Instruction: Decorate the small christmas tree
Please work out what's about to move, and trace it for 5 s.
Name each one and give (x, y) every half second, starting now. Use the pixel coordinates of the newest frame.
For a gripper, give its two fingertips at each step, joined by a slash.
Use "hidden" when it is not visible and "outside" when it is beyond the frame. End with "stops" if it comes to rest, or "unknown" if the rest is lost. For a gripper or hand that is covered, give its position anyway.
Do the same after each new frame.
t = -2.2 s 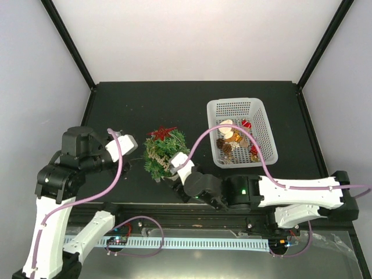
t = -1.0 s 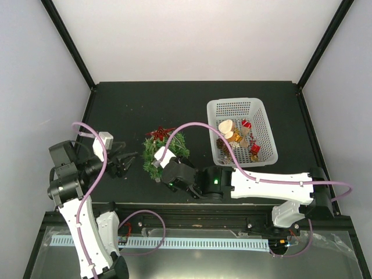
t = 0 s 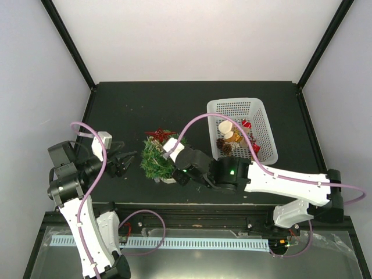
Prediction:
red star tree topper: (160, 135) (158, 137) (152, 149) (153, 145) (154, 145) (154, 145) (155, 139) (156, 135) (153, 133) (157, 131) (158, 129)
gold lettering ornament: (162, 149) (163, 151) (162, 156) (162, 155) (162, 155) (162, 155) (162, 153) (162, 155) (168, 160) (187, 147) (198, 141)
robot's left gripper: (123, 143)/(136, 153) (124, 143)/(136, 153) (124, 143)/(136, 153) (126, 143)/(137, 154) (129, 139)/(139, 156) (139, 136)/(146, 152) (149, 141)/(149, 141) (148, 137)/(148, 137) (145, 135)/(145, 135) (149, 135)/(149, 135) (150, 132)/(150, 132)
robot's right gripper: (170, 159)/(170, 159) (172, 162)/(172, 162) (169, 166)/(169, 166) (170, 163)/(170, 163) (170, 163)/(170, 163) (169, 164)/(169, 164) (169, 164)/(169, 164) (169, 165)/(169, 165) (178, 168)/(178, 168) (201, 152)/(201, 152) (206, 153)/(206, 153)

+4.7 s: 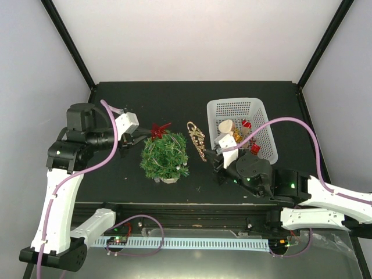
gold lettering ornament: (197, 140) (198, 141) (198, 142) (198, 142) (198, 143) (198, 143) (196, 144) (188, 146) (183, 145) (180, 147) (179, 150)
robot's left gripper: (151, 133)/(151, 133) (150, 131)/(150, 131) (150, 130)/(150, 130) (151, 135)/(151, 135) (152, 137)/(152, 137) (151, 134)/(153, 140) (145, 129)/(154, 148) (133, 138)/(147, 161) (132, 147)/(147, 169) stops
robot's right gripper: (205, 152)/(205, 152) (206, 153)/(206, 153) (206, 153)/(206, 153) (206, 154)/(206, 154) (205, 155)/(205, 155) (206, 155)/(206, 155) (205, 153)/(205, 153) (198, 153)/(198, 153) (190, 151)/(190, 151) (184, 152)/(184, 152) (183, 153)/(183, 153)

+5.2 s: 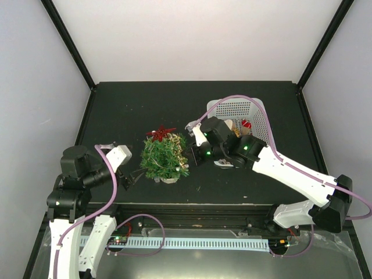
gold gift box ornament: (237, 137) hidden hidden hidden hidden hidden hidden hidden (194, 146) (165, 162) (157, 157)
robot's left gripper: (132, 147)/(147, 168) (132, 147)/(147, 168) (131, 146)/(147, 166) (117, 127)/(136, 141) (109, 126)/(122, 131) (114, 132)/(126, 139) (114, 132)/(126, 140) (112, 131)/(125, 140) (112, 132)/(126, 141) (113, 135)/(127, 145) (113, 136)/(127, 146)
robot's right gripper: (182, 154)/(183, 153) (181, 152)/(189, 149) (200, 143)/(210, 140) (228, 143)/(238, 144) (237, 137)/(244, 139) (237, 135)/(237, 135) (246, 132)/(246, 132) (243, 130)/(243, 130) (201, 142)/(201, 142) (169, 161)/(169, 161) (160, 155)/(160, 155)

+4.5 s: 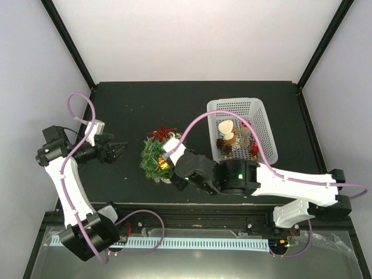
gold gift box ornament: (163, 163) (156, 156) (159, 156) (160, 156) (160, 158) (161, 161) (161, 161) stops
robot's left gripper: (113, 136)/(127, 145) (113, 137)/(127, 147) (113, 137)/(127, 147) (113, 138)/(127, 148) (113, 138)/(127, 149) (113, 138)/(128, 149) (113, 139)/(128, 149) (113, 139)/(127, 150) (111, 139)/(125, 148) (116, 140)/(124, 145) (134, 138)/(138, 142)
robot's right gripper: (167, 161)/(167, 161) (160, 154)/(160, 154) (162, 154)/(162, 154) (164, 153)/(164, 153) (163, 158)/(163, 158) (162, 160)/(165, 157) (162, 159)/(168, 154) (164, 156)/(170, 151) (187, 144)/(196, 140) (206, 167)/(207, 167) (191, 173)/(193, 172)

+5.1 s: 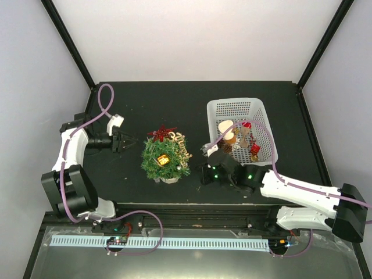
silver berry sprig: (251, 138) hidden hidden (251, 138) (251, 139) (250, 139) (246, 137) (240, 139) (239, 140) hidden hidden
robot's left gripper: (134, 138)/(139, 142) (132, 138)/(138, 142) (133, 137)/(139, 142) (135, 140)/(140, 144) (137, 142)/(141, 146) (137, 143)/(141, 147) (127, 134)/(132, 140) (121, 131)/(130, 142) (121, 134)/(131, 145) stops
robot's right gripper: (196, 168)/(198, 167) (241, 137)/(245, 138) (246, 137)/(251, 139) (251, 131)/(257, 133) (250, 132)/(255, 133) (250, 135)/(251, 135) (256, 125)/(256, 125) (249, 124)/(249, 124) (244, 123)/(245, 123) (245, 126)/(250, 127) (237, 129)/(246, 130)

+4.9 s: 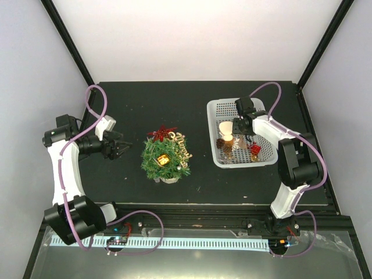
silver berry sprig: hidden hidden hidden hidden hidden hidden hidden (239, 131) hidden (214, 125) (176, 151)
robot's left gripper: (123, 136)/(132, 146) (123, 137)/(132, 147) (124, 137)/(132, 147) (124, 137)/(132, 147) (124, 138)/(133, 148) (124, 139)/(133, 149) (124, 139)/(133, 149) (124, 137)/(132, 148) (121, 132)/(132, 147) (126, 136)/(137, 156) (132, 145)/(140, 165)
robot's right gripper: (237, 129)/(247, 129) (238, 134)/(243, 134) (242, 132)/(242, 132) (240, 130)/(246, 130) (238, 129)/(244, 129) (240, 129)/(241, 129) (242, 129)/(243, 129) (247, 122)/(247, 122) (233, 115)/(233, 115) (219, 124)/(219, 124) (180, 151)/(180, 151)

